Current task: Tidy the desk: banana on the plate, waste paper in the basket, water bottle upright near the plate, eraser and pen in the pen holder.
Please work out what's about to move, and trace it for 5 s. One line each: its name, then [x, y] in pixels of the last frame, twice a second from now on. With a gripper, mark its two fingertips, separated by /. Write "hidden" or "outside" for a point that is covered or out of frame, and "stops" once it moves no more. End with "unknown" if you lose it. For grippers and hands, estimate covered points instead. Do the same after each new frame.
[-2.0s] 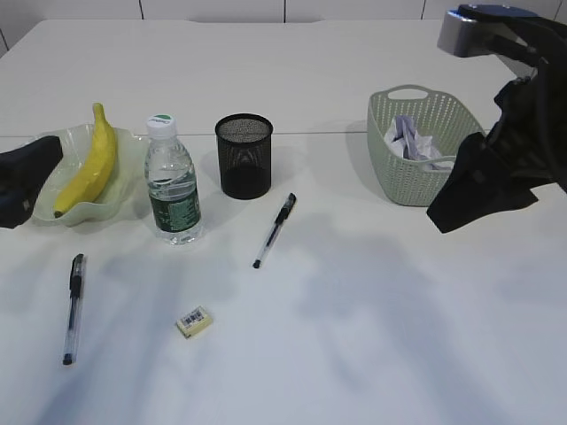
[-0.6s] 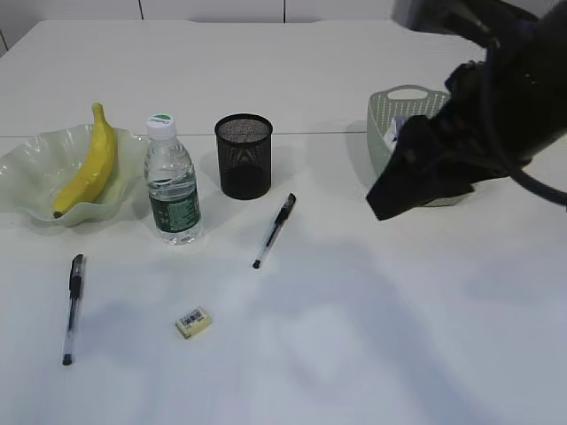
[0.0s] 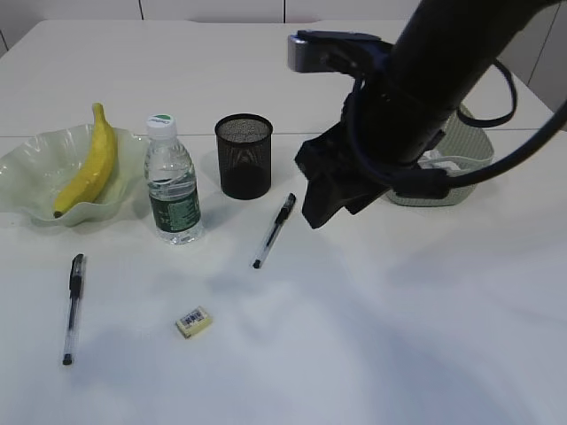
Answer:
small yellow eraser: [193, 321] [193, 321] [193, 321] [193, 321] [193, 321] [193, 321] [194, 321] [195, 321] [182, 296] [208, 249] [272, 174]
robot's right gripper: [312, 220]/[343, 209] [247, 281]/[275, 264] [194, 315]/[222, 295] [190, 319]/[221, 295] [173, 318]/[209, 292] [177, 335]/[213, 309] [182, 333]/[209, 314] [186, 329]/[205, 316] [169, 301]/[188, 288] [184, 268]/[203, 257] [252, 184]/[270, 177]

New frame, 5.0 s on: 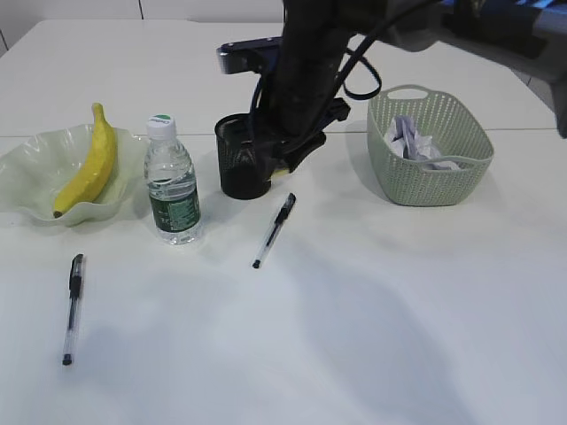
small yellow eraser: [277, 168] [303, 140] [287, 106] [263, 91] hidden hidden hidden hidden hidden hidden hidden
robot's right gripper: [259, 178]/[277, 172] [292, 146]/[310, 141] [274, 110]/[291, 106] [247, 94]/[264, 90] [226, 95]/[243, 91] [221, 107]/[237, 104] [223, 115]/[239, 111] [223, 114]/[239, 110] [225, 111]/[241, 107] [228, 111]/[243, 106] [227, 106]/[243, 101]

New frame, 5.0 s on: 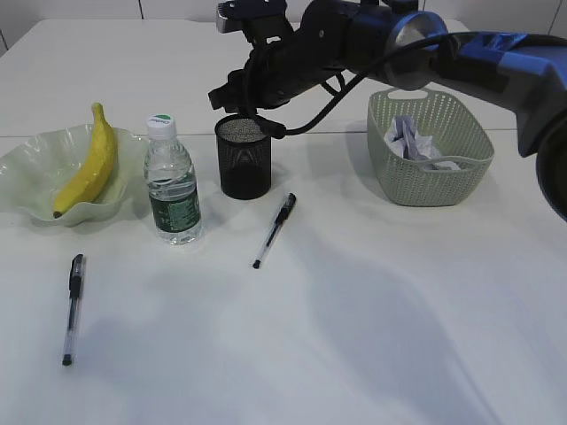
robot's right gripper: [227, 106]/[243, 101] [230, 105]/[245, 100] [230, 108]/[245, 102] [230, 108]/[246, 103] [232, 113]/[247, 107] [231, 113]/[249, 106] [229, 115]/[251, 106] [229, 115]/[251, 107] [232, 129]/[254, 120] [239, 123]/[263, 117] [259, 114]/[286, 108]

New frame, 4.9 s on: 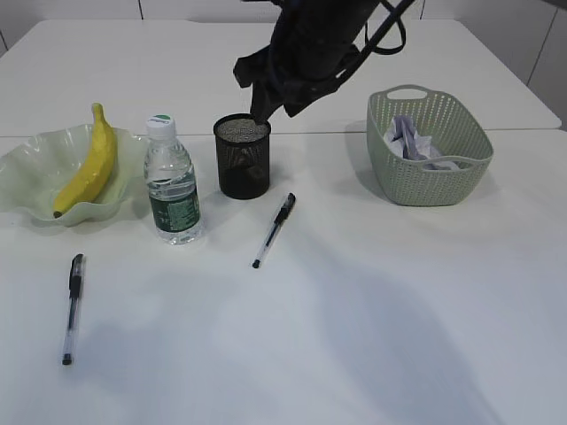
robot's right gripper: [256, 119]/[283, 113] [273, 96]/[303, 91] [338, 187]/[370, 179] [325, 215]/[360, 217] [264, 193]/[292, 200] [253, 205]/[277, 209] [260, 211]/[283, 216] [263, 225]/[285, 230] [264, 226]/[286, 231] [267, 224]/[288, 230] [267, 229]/[289, 235]

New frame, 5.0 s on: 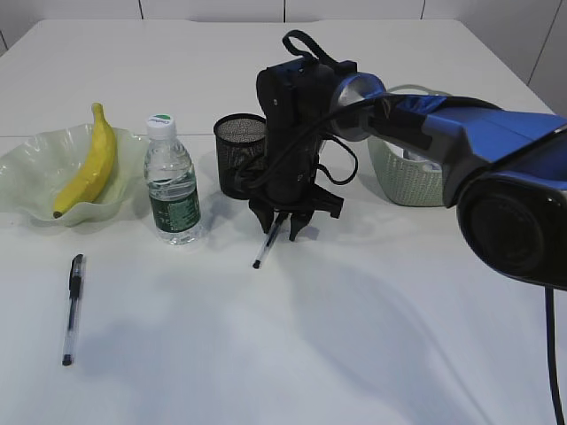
clear pen with black cap: [275, 230] [275, 230] [275, 231] [276, 231] [277, 232] [277, 232] [278, 232] [280, 212] [282, 190] [284, 168] [276, 141]
robot's right gripper: [267, 229]/[289, 235] [267, 229]/[289, 235] [269, 230]/[285, 235] [269, 230]/[284, 235] [268, 234]/[283, 239] [267, 235]/[282, 239] [273, 237]/[276, 238] [275, 236]/[278, 236] [283, 206]/[285, 205] [282, 174]/[285, 173] [275, 146]/[278, 146]

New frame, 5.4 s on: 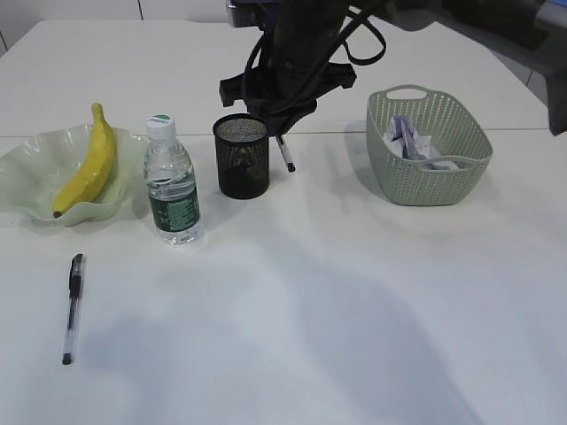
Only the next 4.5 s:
clear pen with black cap: [271, 121] [231, 84] [229, 47] [269, 32] [267, 49] [253, 61] [248, 64] [242, 66] [240, 81] [246, 85]
robot's right gripper: [272, 130]/[276, 129] [232, 93]/[235, 93] [219, 61]/[223, 60] [264, 32]/[267, 31] [266, 59]/[270, 58] [239, 65]/[242, 65] [251, 68]/[254, 67] [243, 82]/[246, 81] [237, 99]/[240, 99] [243, 97]/[246, 97]

